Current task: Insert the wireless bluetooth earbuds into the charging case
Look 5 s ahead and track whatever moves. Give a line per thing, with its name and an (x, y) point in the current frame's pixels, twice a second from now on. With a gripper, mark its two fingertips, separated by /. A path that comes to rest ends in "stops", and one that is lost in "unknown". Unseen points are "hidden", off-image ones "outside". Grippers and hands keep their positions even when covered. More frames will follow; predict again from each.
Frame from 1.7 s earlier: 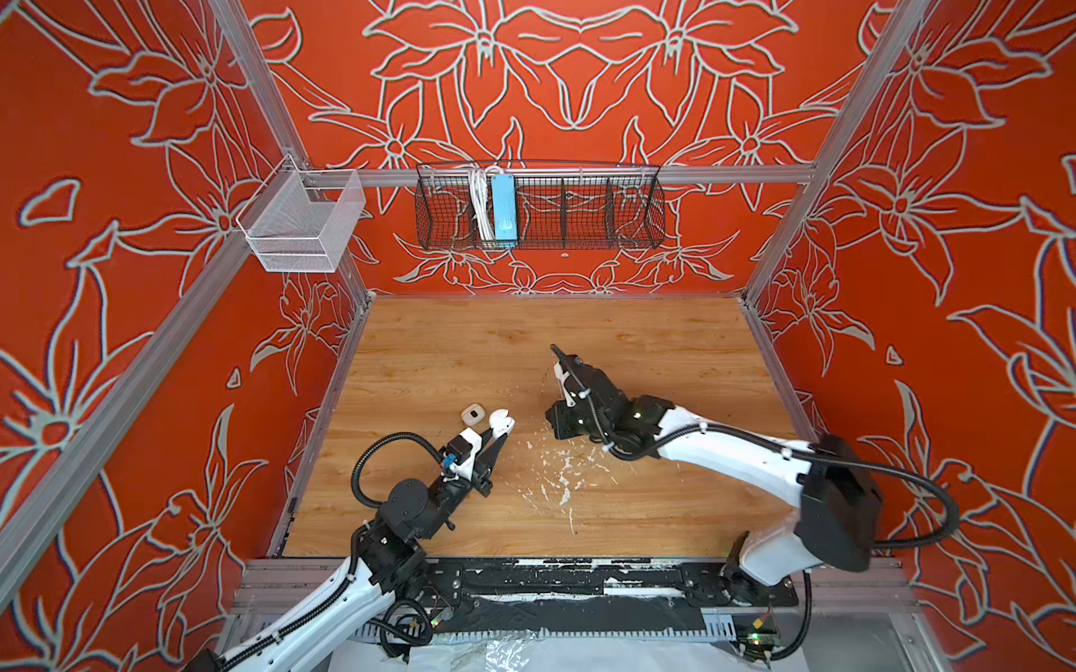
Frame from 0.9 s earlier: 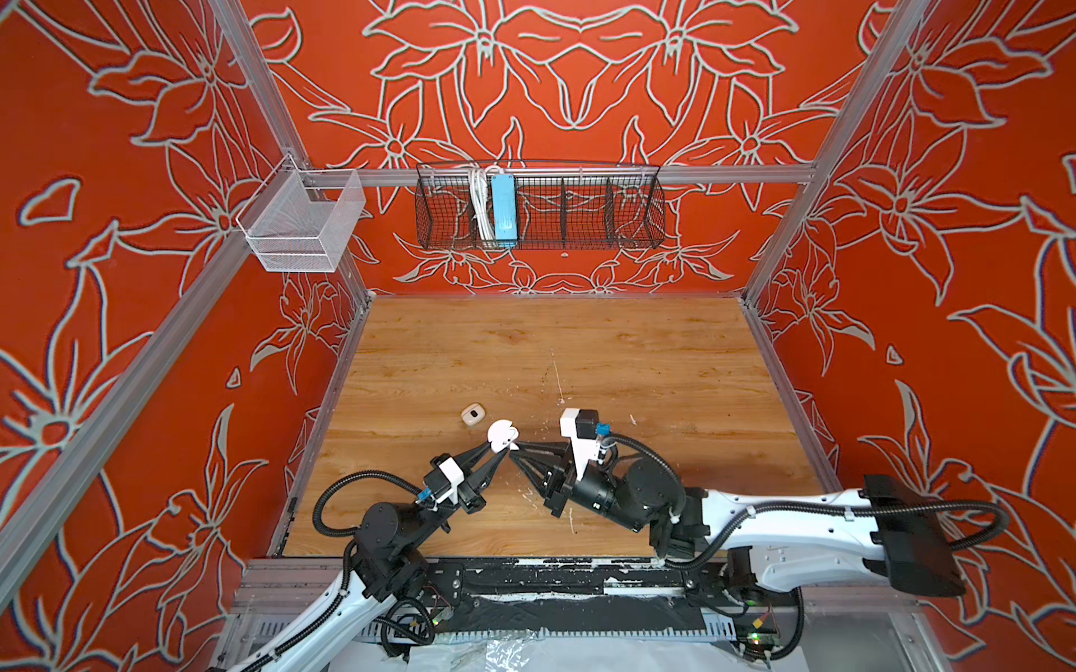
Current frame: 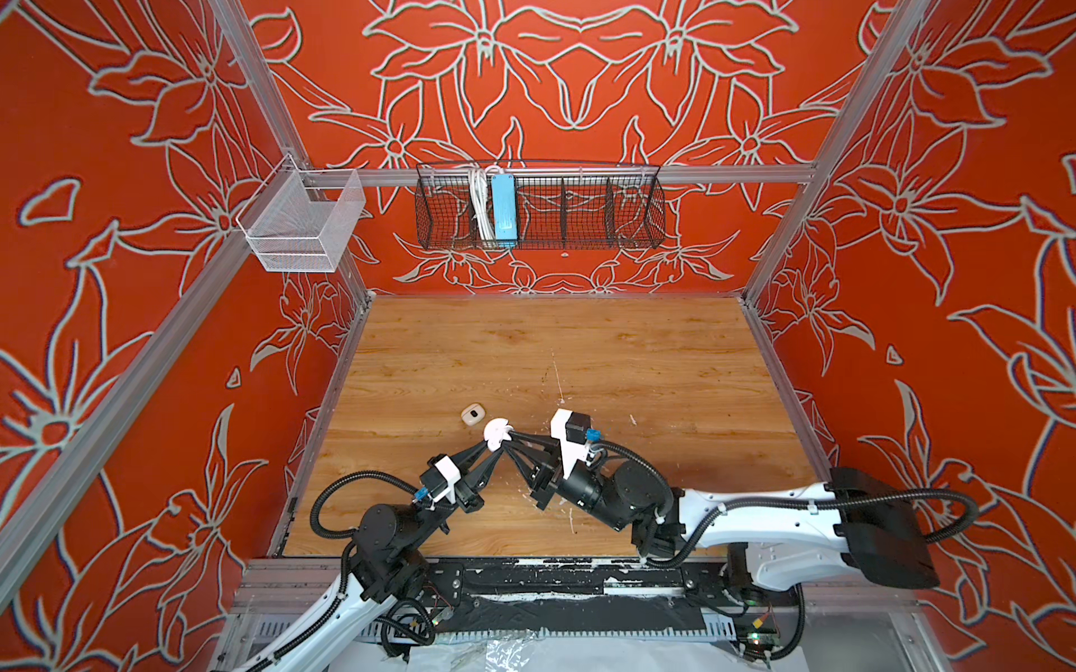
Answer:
right gripper: (508, 433)/(503, 442) (505, 430)/(500, 439) (504, 428)/(498, 438) (504, 428)/(498, 437) (507, 429)/(500, 437) (512, 430)/(501, 438) (521, 430)/(503, 442) (528, 426)/(511, 439) (524, 427)/(510, 440) (513, 426)/(503, 439) (523, 418)/(512, 428)

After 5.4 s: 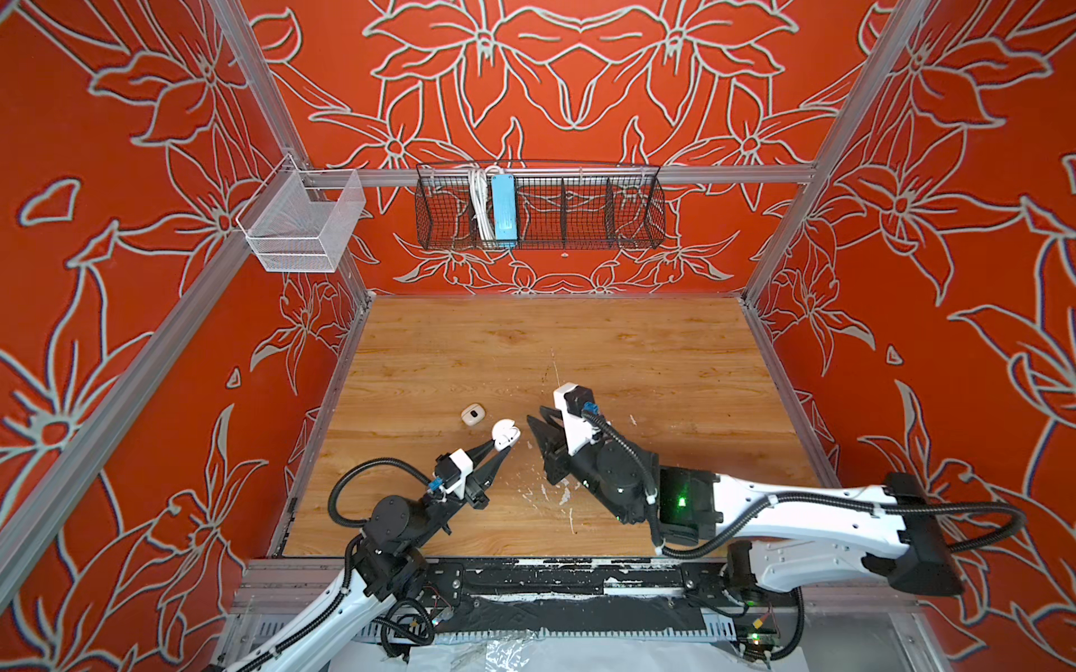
white charging case: (506, 433) (532, 452) (546, 462) (547, 466) (548, 470) (547, 471) (542, 451) (537, 424) (536, 410) (543, 420) (541, 423)
white earbud: (508, 437) (533, 456) (546, 467) (547, 471) (548, 475) hidden hidden hidden hidden hidden hidden
left gripper: (496, 438)/(511, 447) (523, 454)/(533, 466) (537, 464)/(544, 477) (539, 467)/(545, 481) (540, 470)/(545, 486) (540, 467)/(545, 482) (535, 446)/(543, 459) (529, 421)/(539, 432) (532, 405)/(538, 417) (542, 412)/(544, 427) (542, 404)/(543, 420)
right gripper: (541, 408)/(528, 417) (553, 414)/(542, 423) (545, 430)/(537, 440) (547, 436)/(539, 447) (551, 442)/(545, 454) (551, 457)/(546, 472) (573, 440)/(561, 457) (597, 417)/(587, 438) (611, 414)/(611, 446) (632, 415)/(629, 445) (650, 393)/(646, 430)

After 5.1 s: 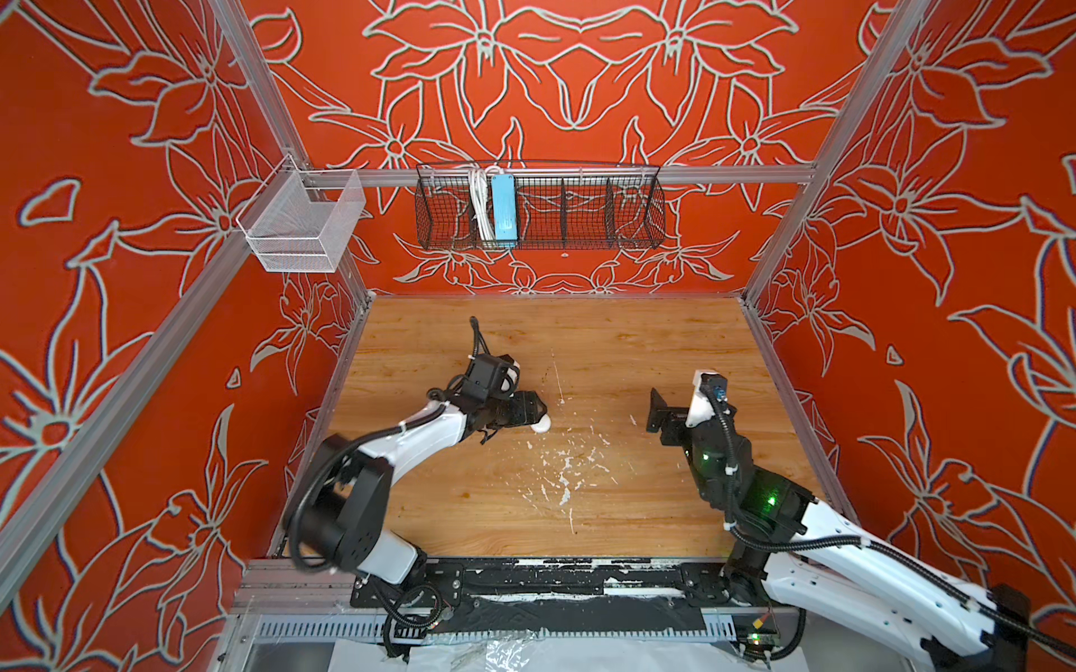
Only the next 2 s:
left gripper: (541, 402)/(543, 418) (452, 420)/(477, 423) (442, 407)/(461, 419) (451, 393)/(458, 417) (454, 400)/(459, 425)
right gripper: (652, 388)/(649, 427) (675, 396)/(729, 404) (683, 395)/(713, 407) (686, 391)/(681, 415) (686, 391)/(681, 415)

